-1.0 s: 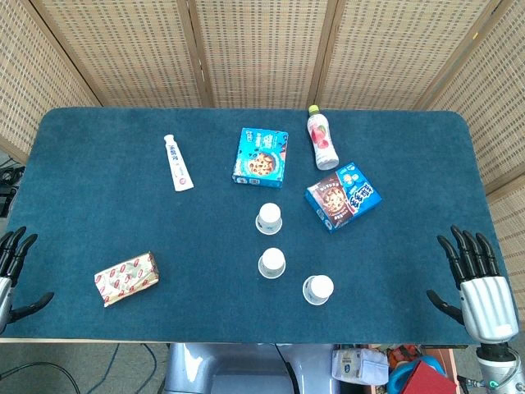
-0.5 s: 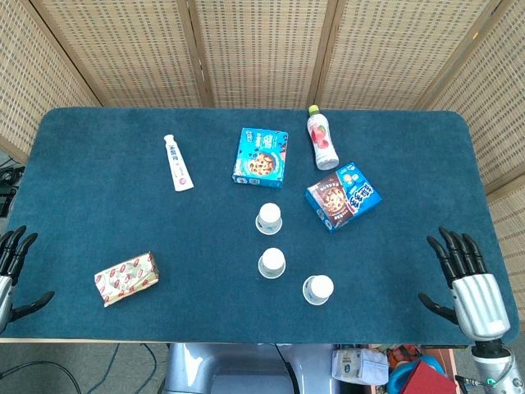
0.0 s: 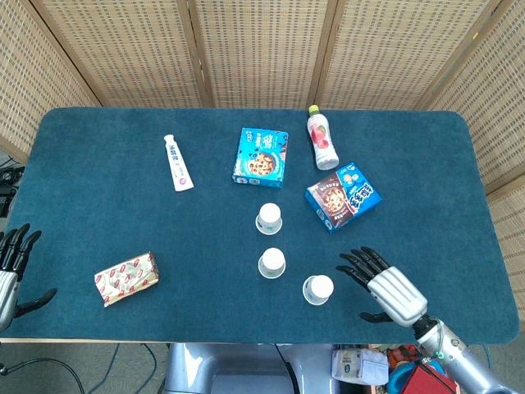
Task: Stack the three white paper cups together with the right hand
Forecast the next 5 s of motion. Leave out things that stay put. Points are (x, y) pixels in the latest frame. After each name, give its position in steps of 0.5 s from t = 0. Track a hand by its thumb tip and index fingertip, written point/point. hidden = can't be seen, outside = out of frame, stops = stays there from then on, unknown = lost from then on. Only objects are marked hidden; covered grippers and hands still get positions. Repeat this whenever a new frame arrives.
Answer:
white paper cup: (318, 290) (318, 290) (318, 289) (311, 285) (292, 271) (279, 261) (276, 259) (274, 260) stops
left robot hand: (56, 290)/(40, 232) (56, 286)/(40, 227) (56, 284)/(41, 226) (56, 284)/(41, 225) (56, 283)/(40, 224) (55, 282)/(39, 223) (55, 282)/(39, 222) (55, 281)/(39, 222) (54, 279)/(37, 220) (52, 274)/(33, 216) (51, 273)/(32, 214)
right robot hand: (361, 315)/(336, 268) (334, 309)/(312, 265) (330, 302)/(314, 271) (320, 296)/(308, 269) (301, 282)/(288, 255) (289, 273)/(275, 245) (288, 272)/(272, 240) (289, 271)/(269, 230) (288, 252)/(269, 211) (284, 237)/(270, 197) (277, 234)/(265, 199)

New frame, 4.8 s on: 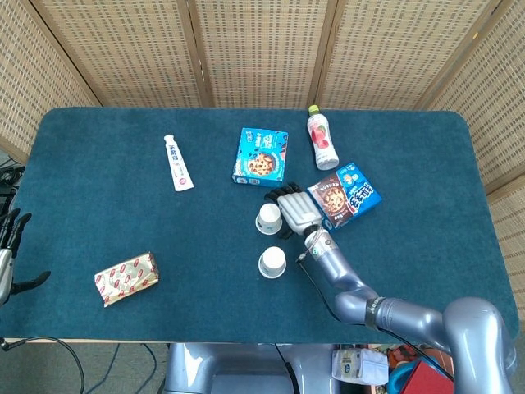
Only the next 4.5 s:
white paper cup: (269, 218) (265, 218) (263, 224) (272, 241) (283, 256) (278, 257) (272, 256) (272, 257) stops
left robot hand: (50, 273)/(31, 214) (52, 273)/(34, 215) (54, 274)/(38, 216) (58, 278)/(45, 220) (59, 280)/(45, 221) (58, 279)/(43, 221) (57, 280)/(43, 221) (58, 282)/(43, 224) (58, 285)/(43, 227) (58, 286)/(43, 228)
right robot hand: (279, 236)/(265, 199) (273, 230)/(264, 200) (272, 233)/(265, 206) (282, 252)/(272, 223) (293, 266)/(283, 239) (288, 267)/(276, 240) (291, 267)/(277, 237) (329, 275)/(319, 235) (368, 283)/(360, 234) (391, 287)/(385, 233)

